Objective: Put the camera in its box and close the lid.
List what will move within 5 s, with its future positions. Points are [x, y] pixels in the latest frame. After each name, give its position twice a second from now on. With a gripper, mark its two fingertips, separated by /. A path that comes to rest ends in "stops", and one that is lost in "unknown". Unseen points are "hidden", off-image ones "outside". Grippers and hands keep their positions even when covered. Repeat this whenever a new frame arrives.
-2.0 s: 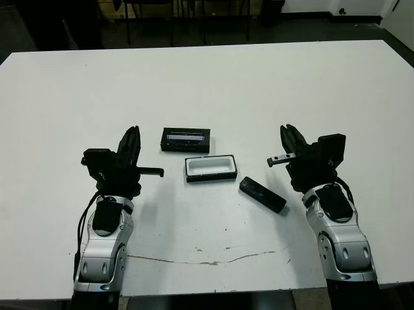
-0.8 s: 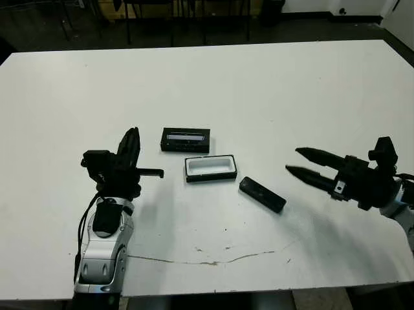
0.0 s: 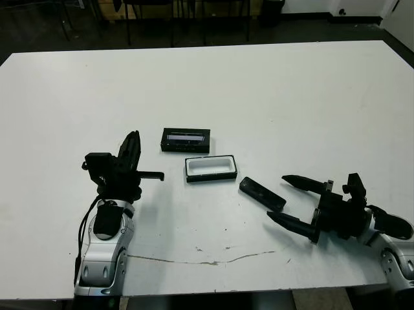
right gripper: [267, 212]/[281, 177] [265, 211]/[289, 179] [277, 205]/[287, 189] [290, 179]/[293, 173] [313, 156]/[316, 152] [295, 169]/[299, 151] [279, 183]/[278, 149] [270, 191]/[268, 152] [261, 203]/[256, 167] [256, 201]/[253, 169] [257, 195]/[256, 176]

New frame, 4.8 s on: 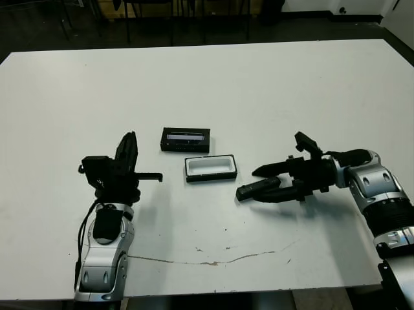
small black camera: [258, 189] [257, 187] [254, 167] [251, 146] [248, 126] [237, 129] [226, 131] [219, 150] [215, 156] [212, 147] [213, 146]
left gripper: [129, 133]/[134, 132] [127, 134]/[132, 132] [129, 135]/[133, 134] [130, 136]/[134, 135] [131, 137]/[135, 136] [131, 141]/[134, 140] [130, 144]/[134, 143] stops
right gripper: [253, 198]/[252, 174] [262, 190]/[263, 180] [259, 171]/[260, 160] [256, 152]/[258, 141] [253, 134]/[256, 121] [242, 136]/[246, 121] [232, 138]/[236, 122] [228, 153]/[231, 138] [225, 154]/[227, 143] [220, 141]/[220, 133] [220, 140]/[220, 133]

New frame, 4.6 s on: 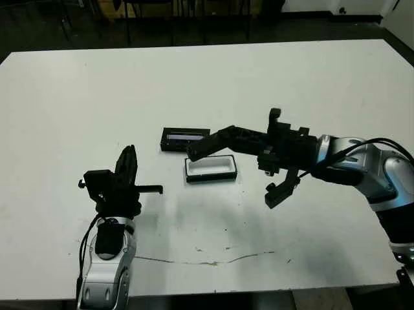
small black camera: [211, 145] [214, 146] [217, 147] [219, 150] [220, 155] [219, 159] [209, 162] [205, 162] [209, 164] stops
right gripper: [219, 139]/[219, 131] [220, 140]/[220, 133] [222, 142]/[222, 135] [223, 145]/[223, 139] [224, 151]/[224, 145] [222, 155]/[222, 150] [211, 160]/[212, 154] [207, 161]/[208, 155] [214, 162]/[212, 151] [234, 137]/[226, 110] [243, 103]/[244, 56]

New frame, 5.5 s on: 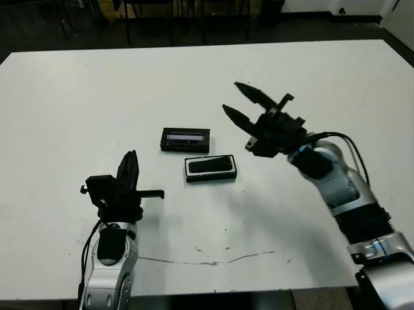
black box lid: [186, 140] [186, 140] [186, 140] [186, 140] [186, 140] [186, 140] [186, 140] [186, 140] [186, 143] [184, 151] [181, 152]
left gripper: [130, 151]/[135, 150] [130, 151]/[134, 150] [130, 151]/[134, 150] [129, 150]/[133, 149] [119, 131]/[124, 130] [127, 94]/[131, 95] [154, 81]/[158, 85] [168, 99]/[171, 101] [174, 126]/[174, 130] [171, 139]/[170, 142] [159, 145]/[157, 147]
right gripper: [223, 105]/[234, 83] [216, 129]/[219, 124] [218, 148]/[220, 143] [220, 161]/[222, 156] [246, 126]/[250, 119] [277, 98]/[282, 92] [288, 101]/[293, 96] [287, 119]/[292, 114] [286, 135]/[290, 131] [288, 141]/[292, 137] [284, 139]/[288, 134]

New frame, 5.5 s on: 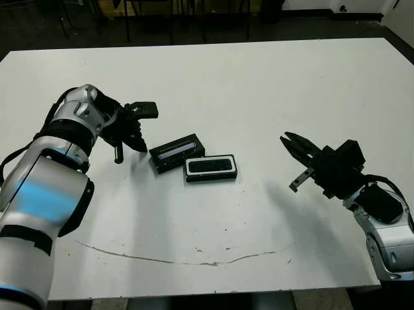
left gripper: [146, 150]/[145, 152] [153, 153]/[152, 156] [160, 155]/[159, 160] [125, 144]/[127, 148] [113, 130]/[132, 133] [123, 150]/[155, 162] [132, 166]/[167, 177] [139, 178]/[177, 187] [146, 191]/[186, 196] [144, 184]/[183, 192] [147, 179]/[185, 187]

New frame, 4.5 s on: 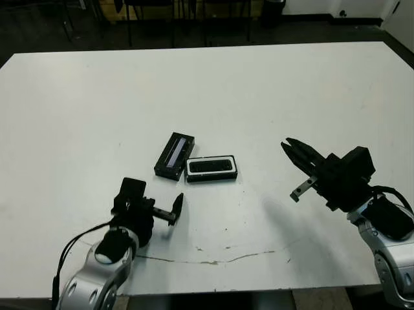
black box lid: [174, 156] [174, 156] [174, 156] [174, 156] [175, 156] [176, 157] [169, 157] [143, 136] [136, 116] [168, 128] [187, 145]
left gripper: [144, 184]/[183, 192] [147, 179]/[185, 187] [148, 177]/[184, 184] [150, 170]/[186, 178] [153, 163]/[186, 171] [157, 155]/[184, 166] [155, 151]/[176, 166] [128, 132]/[149, 147] [121, 110]/[136, 131] [154, 121]/[160, 139] [174, 136]/[177, 154]
right gripper: [281, 142]/[286, 138] [284, 141]/[289, 137] [286, 141]/[291, 136] [288, 142]/[293, 137] [289, 143]/[294, 139] [290, 143]/[296, 139] [292, 144]/[297, 139] [294, 143]/[299, 140] [298, 142]/[303, 139] [299, 142]/[305, 139] [299, 155]/[305, 152]

